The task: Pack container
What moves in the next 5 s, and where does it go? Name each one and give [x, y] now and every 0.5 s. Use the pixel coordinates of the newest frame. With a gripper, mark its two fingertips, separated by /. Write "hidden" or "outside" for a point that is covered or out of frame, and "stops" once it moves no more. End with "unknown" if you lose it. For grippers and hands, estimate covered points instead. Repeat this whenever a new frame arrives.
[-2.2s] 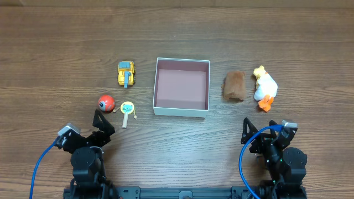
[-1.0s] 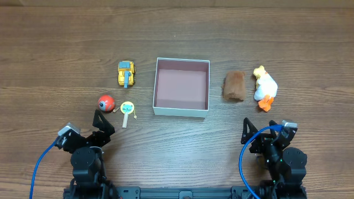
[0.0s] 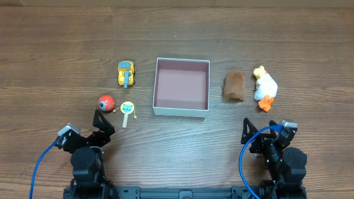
robot's left gripper: [77, 127]/[97, 111] [77, 127]/[97, 111] [77, 127]/[97, 111] [77, 127]/[97, 111] [77, 127]/[97, 111] [77, 127]/[97, 111] [77, 127]/[97, 111] [77, 127]/[97, 111] [77, 127]/[97, 111] [78, 127]/[98, 111] [85, 114]/[110, 106]
robot's right gripper: [245, 120]/[269, 123] [245, 120]/[269, 123] [245, 120]/[269, 123] [245, 120]/[269, 123] [245, 120]/[269, 123] [245, 120]/[269, 123] [245, 120]/[269, 123] [245, 120]/[269, 123] [244, 120]/[269, 123] [245, 118]/[269, 121] [241, 116]/[265, 115]

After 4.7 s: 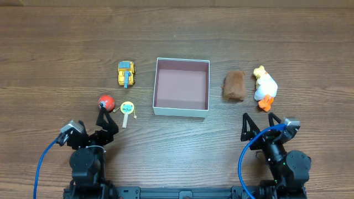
brown plush toy: [235, 86] [235, 86] [234, 86] [234, 87] [234, 88] [210, 79] [178, 69] [175, 78] [172, 87] [170, 93] [170, 93]
robot's left gripper: [83, 122]/[103, 108] [85, 107]/[111, 98] [85, 81]/[112, 70] [90, 89]/[116, 78] [93, 93]/[119, 82] stops
robot's right gripper: [243, 114]/[267, 114] [242, 113]/[267, 113] [248, 84]/[276, 89] [233, 72]/[257, 78] [225, 88]/[235, 89] [224, 73]/[230, 74] [172, 76]/[178, 76] [162, 84]/[178, 84] [175, 66]/[200, 64] [262, 65]/[290, 77] [260, 88]/[277, 95]

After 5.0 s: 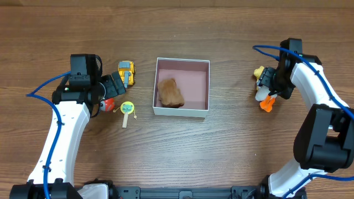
white plush duck: [265, 88] [265, 90] [241, 83] [221, 83] [201, 82] [193, 80] stops
yellow toy truck: [127, 74] [127, 74] [127, 74] [127, 74] [127, 74] [127, 74] [127, 74] [126, 74] [125, 74] [123, 75] [151, 76]
robot's left gripper: [95, 95]/[120, 84] [95, 95]/[120, 84] [95, 95]/[120, 84] [95, 94]/[120, 84] [95, 94]/[120, 84] [101, 97]/[125, 86] [99, 72]/[126, 66] [109, 71]/[133, 71] [114, 77]/[132, 77] [116, 79]/[126, 79] [124, 60]/[134, 61]
robot's right gripper: [260, 88]/[277, 95] [262, 93]/[269, 96] [238, 86]/[240, 87] [194, 81]/[196, 81] [183, 80]/[208, 81] [207, 72]/[236, 75] [233, 73]/[261, 84] [232, 76]/[260, 87] [232, 76]/[259, 87] [232, 80]/[260, 91] [232, 83]/[261, 94]

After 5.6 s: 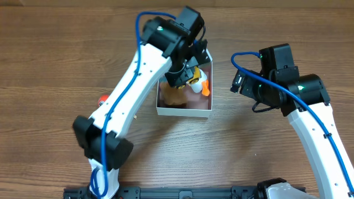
yellow toy truck: [188, 77] [191, 87] [194, 97] [195, 101] stops
red eyeball ball: [106, 103] [106, 103] [106, 103] [106, 103] [106, 103] [106, 103] [105, 102] [104, 102] [136, 60] hidden [179, 75]
robot's left gripper: [175, 72]/[181, 82] [182, 83]/[186, 93] [181, 82]/[188, 106] [184, 76]/[190, 85] [126, 62]/[156, 80] [90, 103]/[118, 98] [93, 109]/[116, 102] [104, 110]/[110, 108] [135, 60]/[146, 61] [177, 63]/[189, 69] [167, 65]/[186, 74]
robot's right gripper: [234, 83]/[263, 94] [270, 77]/[293, 97] [271, 78]/[293, 99] [271, 79]/[293, 100] [270, 83]/[293, 104] stops

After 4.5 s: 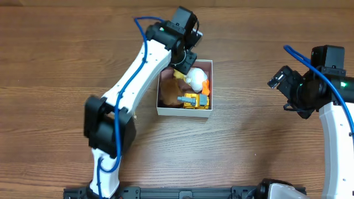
yellow rattle drum: [127, 112] [127, 112] [127, 112] [127, 112] [127, 112] [127, 112] hidden hidden [128, 111] [147, 88] [171, 60]
robot's left gripper: [177, 63]/[189, 69] [167, 65]/[186, 74] [182, 70]/[182, 70] [173, 76]/[182, 79] [136, 59]/[154, 63] [123, 104]/[137, 105] [123, 129]/[134, 130] [122, 131]/[133, 132] [127, 123]/[130, 123] [125, 117]/[127, 117] [162, 67]/[166, 68]
robot's right gripper: [270, 84]/[293, 105] [270, 85]/[293, 106] [270, 85]/[293, 106] [269, 87]/[292, 108] [269, 87]/[292, 108] [269, 88]/[292, 109] [271, 87]/[295, 108] [271, 88]/[295, 109] stops

